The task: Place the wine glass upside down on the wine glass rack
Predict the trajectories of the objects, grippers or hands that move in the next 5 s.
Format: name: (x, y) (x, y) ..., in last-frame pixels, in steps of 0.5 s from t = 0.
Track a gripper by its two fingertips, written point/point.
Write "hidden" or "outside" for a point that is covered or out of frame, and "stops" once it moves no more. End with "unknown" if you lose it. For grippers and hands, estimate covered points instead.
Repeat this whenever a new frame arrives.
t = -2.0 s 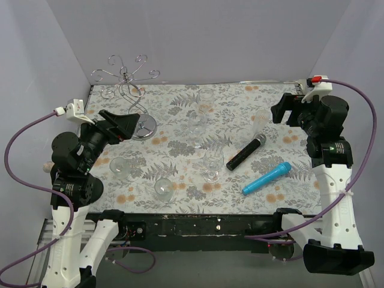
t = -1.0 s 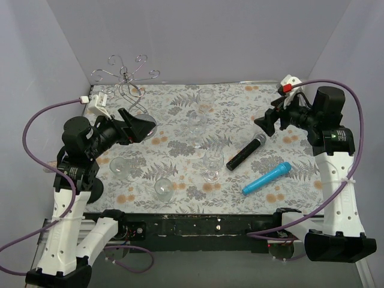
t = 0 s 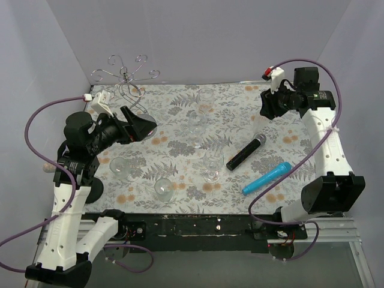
clear fluted wine glass: (258, 130) (258, 130) (257, 130) (255, 128) (250, 124) (245, 121) (242, 121) (241, 121) (239, 121) (235, 120) (230, 118)
black microphone: (246, 152) (246, 152) (246, 152) (250, 156) (257, 163) (265, 170) (266, 172) stops
blue microphone: (267, 178) (267, 178) (267, 178) (267, 178) (267, 178) (268, 180) (273, 186) (278, 194) (278, 193) (276, 190) (274, 187)
robot's left gripper: (139, 126)/(155, 123) (139, 127)/(155, 124) (139, 128)/(155, 125) (138, 129)/(154, 126) (141, 129)/(156, 126) (144, 130)/(157, 126) (145, 129)/(158, 125) (146, 129)/(158, 125) (147, 129)/(159, 126) (167, 133)/(177, 128) (187, 131)/(202, 125)
robot's right gripper: (260, 113)/(267, 108) (257, 119)/(263, 115) (253, 120)/(258, 118) (254, 121)/(254, 121) (256, 110)/(256, 110) (255, 107)/(255, 107) (252, 108)/(252, 108) (252, 109)/(252, 109) (250, 111)/(250, 111) (247, 101)/(247, 101) (246, 101)/(246, 101)

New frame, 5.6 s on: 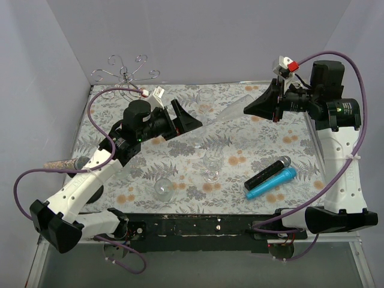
clear fluted wine glass: (224, 115) (221, 117) (219, 118) (213, 119) (205, 119) (188, 104) (168, 86) (140, 61) (110, 35) hidden hidden
robot's left gripper: (187, 130)/(201, 123) (194, 131)/(201, 127) (196, 129)/(197, 128) (185, 126)/(186, 126) (173, 124)/(174, 124) (152, 116)/(153, 115) (129, 95)/(131, 95) (107, 65)/(108, 65) (80, 44)/(82, 44) (40, 76)/(42, 76) (43, 115)/(44, 115)
robot's right gripper: (243, 109)/(243, 109) (242, 111)/(242, 111) (242, 113)/(242, 113) (243, 122)/(245, 106) (257, 118)/(261, 100) (261, 120)/(266, 104) (258, 124)/(265, 112) (255, 129)/(260, 118) (254, 130)/(258, 120) stops

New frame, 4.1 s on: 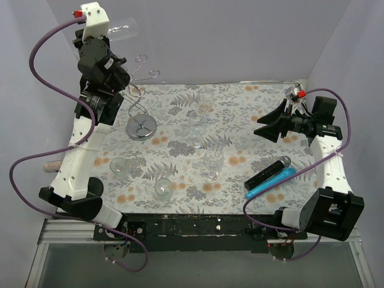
robot's left gripper: (77, 45)/(79, 44) (30, 86)/(31, 85) (49, 119)/(51, 118) (81, 110)/(82, 110) (88, 101)/(89, 101) (94, 89)/(95, 89) (98, 83)/(99, 84) (101, 80)/(102, 80) (103, 78)/(104, 78) (104, 75)/(105, 76) (103, 75)/(104, 75)
robot's right gripper: (254, 130)/(257, 120) (254, 131)/(256, 121) (254, 132)/(256, 121) (253, 135)/(254, 125) (252, 138)/(253, 128) (252, 139)/(253, 129) (252, 141)/(253, 131) stops

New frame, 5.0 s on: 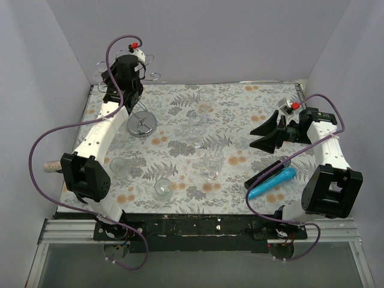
clear fluted wine glass: hidden hidden hidden hidden hidden hidden hidden hidden hidden (149, 130) (176, 128)
robot's left gripper: (103, 75)/(104, 75) (103, 74)/(104, 75) (103, 74)/(104, 74) (101, 77)/(102, 78) (96, 79)/(97, 80) (89, 89)/(90, 90) (78, 99)/(79, 99) (81, 112)/(82, 112) (99, 113)/(100, 113) (119, 113)/(120, 114) (154, 107)/(154, 108)
robot's right gripper: (250, 143)/(250, 132) (250, 143)/(250, 132) (250, 143)/(250, 132) (250, 143)/(250, 132) (250, 143)/(250, 132) (250, 143)/(250, 132) (248, 144)/(249, 132) (248, 142)/(249, 130) (249, 134)/(253, 123) (238, 131)/(241, 118) (223, 134)/(222, 119)

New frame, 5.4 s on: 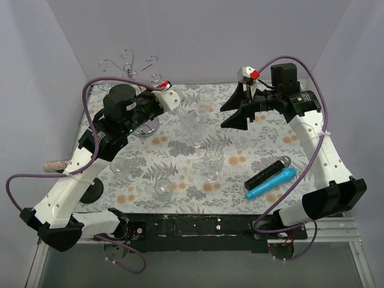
clear fluted wine glass: (186, 120) (184, 93) (181, 73) (168, 69) (161, 70) (157, 71) (159, 72) (164, 73) (166, 71) (164, 70) (162, 71)
robot's left gripper: (163, 91)/(163, 92) (162, 67)/(163, 68) (157, 53)/(158, 53) (150, 47)/(151, 47) (139, 47)/(140, 48) (138, 54)/(139, 54) (135, 52)/(136, 53) (146, 56)/(146, 57) (148, 54)/(149, 54) (141, 51)/(142, 51) (141, 53)/(142, 54)
robot's right gripper: (220, 125)/(219, 110) (241, 114)/(244, 100) (240, 124)/(241, 113) (242, 129)/(242, 117) (241, 132)/(241, 121) (241, 133)/(241, 121) (241, 133)/(241, 121) (241, 133)/(241, 121) (241, 134)/(241, 122) stops

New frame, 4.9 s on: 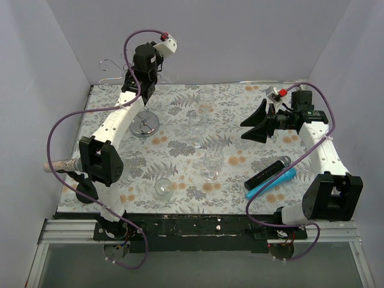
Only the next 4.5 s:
clear fluted wine glass: (163, 70) (160, 72) (156, 75) (154, 77) stops
robot's left gripper: (141, 52)/(142, 53) (139, 54)/(143, 57) (137, 54)/(143, 59) (132, 50)/(140, 56) (120, 41)/(144, 51) (105, 81)/(135, 85) (131, 136)/(151, 139) (139, 147)/(158, 151) (139, 144)/(158, 150) (139, 144)/(158, 150)
robot's right gripper: (241, 135)/(240, 124) (241, 135)/(240, 124) (241, 136)/(240, 124) (241, 136)/(240, 125) (241, 136)/(241, 124) (242, 136)/(246, 124) (248, 138)/(256, 124) stops

